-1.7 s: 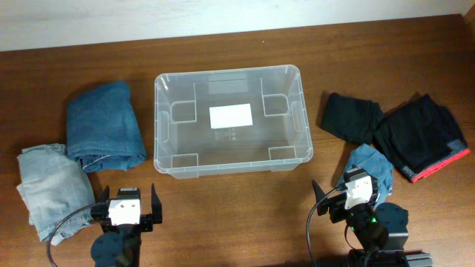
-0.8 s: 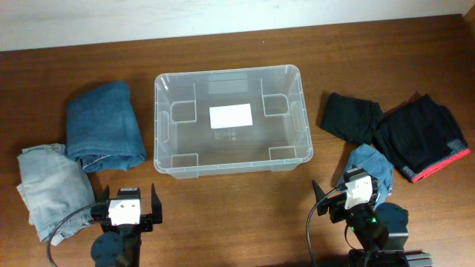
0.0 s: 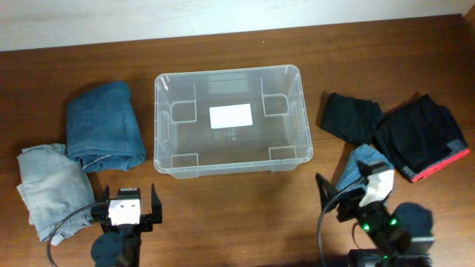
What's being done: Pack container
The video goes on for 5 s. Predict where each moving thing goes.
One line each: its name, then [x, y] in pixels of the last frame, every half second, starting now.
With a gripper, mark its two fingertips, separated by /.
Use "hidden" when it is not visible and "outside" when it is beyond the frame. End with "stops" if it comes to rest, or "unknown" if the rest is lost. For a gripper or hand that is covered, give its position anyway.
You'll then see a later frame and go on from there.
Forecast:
black garment with red waistband: [422, 138] [422, 138] [422, 138] [422, 138] [422, 138] [422, 138] [426, 141] [377, 120] [249, 98] [199, 122] [203, 131]
right gripper: [318, 174]/[359, 161] [384, 159]/[407, 158] [450, 145]/[454, 156] [448, 146]/[453, 155] [430, 142]/[438, 159] [433, 151]/[436, 162] [435, 149]/[438, 157] [383, 116]/[386, 125] [252, 96]/[254, 102] [200, 117]/[202, 123] [206, 125]/[208, 132]

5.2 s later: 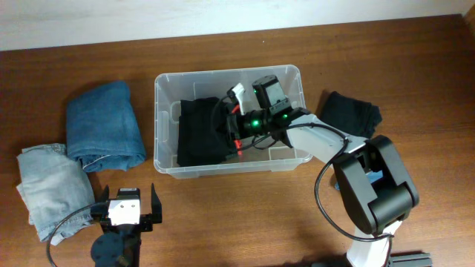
small folded black garment: [349, 119] [349, 119] [349, 119] [349, 119] [347, 121] [343, 125] [285, 105] [215, 104] [206, 116] stops
right gripper: [215, 125]/[216, 133] [294, 105]/[302, 101] [373, 85]/[388, 69] [377, 100]/[383, 119] [363, 114]/[367, 130] [359, 119]/[360, 128] [296, 108]/[298, 115] [221, 105]/[222, 111] [217, 114]/[220, 122] [276, 93]/[281, 109] [364, 133]/[380, 128]

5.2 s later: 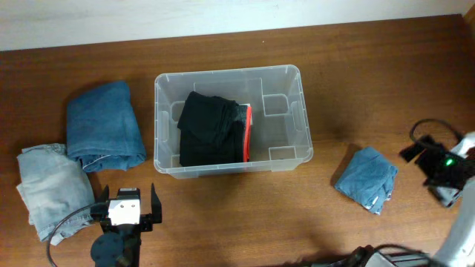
small folded blue garment: [367, 179] [367, 179] [366, 161] [364, 139] [306, 137] [247, 135] [200, 133] stops
left gripper: [108, 185]/[153, 184] [108, 185]/[153, 184] [108, 185]/[153, 184] [108, 185]/[153, 184] [108, 185]/[153, 184] [108, 185]/[153, 184] [108, 185]/[153, 184] [108, 185]/[153, 184] [107, 185]/[153, 183] [104, 155]/[144, 158] [96, 123]/[129, 132]
right gripper: [402, 155]/[422, 139] [374, 174]/[382, 179] [369, 165]/[373, 173] [369, 148]/[372, 155] [309, 141]/[313, 148] [250, 135]/[254, 142] [210, 123]/[215, 132] [249, 93]/[261, 110] [327, 92]/[326, 117] [333, 92]/[325, 116] [330, 88]/[318, 113]

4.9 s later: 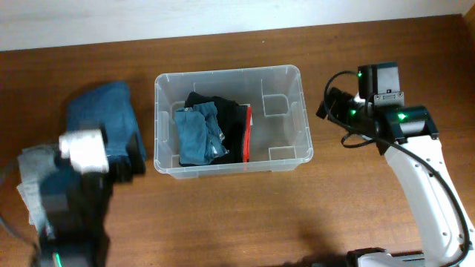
folded light-wash jeans: [56, 193] [56, 193] [56, 193] [56, 193] [56, 193] [56, 193] [59, 191] [65, 186] [40, 134] [131, 76] [238, 71]
left gripper: [100, 126]/[135, 133] [82, 111]/[103, 127] [33, 128]/[53, 145] [20, 172]/[21, 180] [36, 188]/[28, 199] [39, 186]/[32, 198] [44, 184]/[39, 193] [46, 180]/[42, 186] [22, 124]/[19, 130] [114, 60]/[111, 66] [230, 51]/[227, 57]
right gripper: [330, 90]/[318, 115] [331, 82]/[320, 108] stops

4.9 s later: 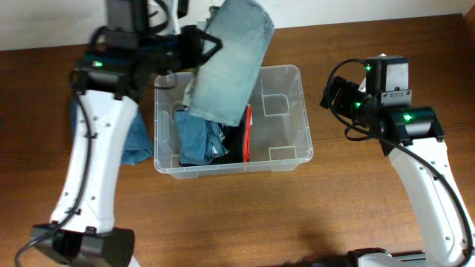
folded light-wash jeans: [230, 64] [269, 101] [266, 117] stops
folded dark blue jeans: [110, 125] [110, 125] [110, 125] [110, 125] [110, 125] [110, 125] [110, 125] [113, 123] [108, 113] [115, 87] [203, 72]
left gripper: [221, 43]/[218, 49] [265, 82]/[261, 88] [259, 104]/[255, 111] [261, 94]/[255, 103] [228, 78]/[227, 94] [102, 88]/[113, 106] [79, 120]/[79, 134] [99, 135]/[93, 144] [97, 120]/[92, 126] [102, 86]/[98, 92] [194, 73]/[190, 80]

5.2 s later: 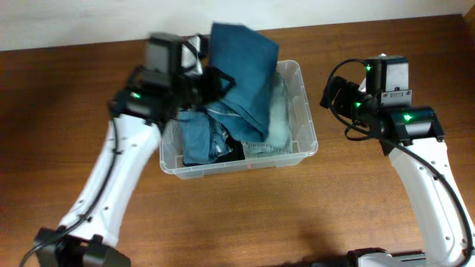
folded dark blue jeans: [241, 82] [238, 114] stops
left gripper: [235, 80]/[231, 86] [226, 121]/[224, 128] [223, 70]/[220, 98] [226, 102]/[225, 117] [231, 96]/[226, 114] [229, 115]/[221, 134] [201, 53]/[194, 81] [97, 27]/[105, 69] stops
right gripper: [332, 79]/[321, 105] [332, 79]/[321, 105] [332, 79]/[321, 105] [332, 79]/[321, 105] [332, 79]/[321, 105] [332, 79]/[321, 105] [332, 79]/[321, 105] [334, 81]/[325, 107] [349, 100]/[354, 120] [364, 149]/[414, 149] [341, 171]/[381, 171]

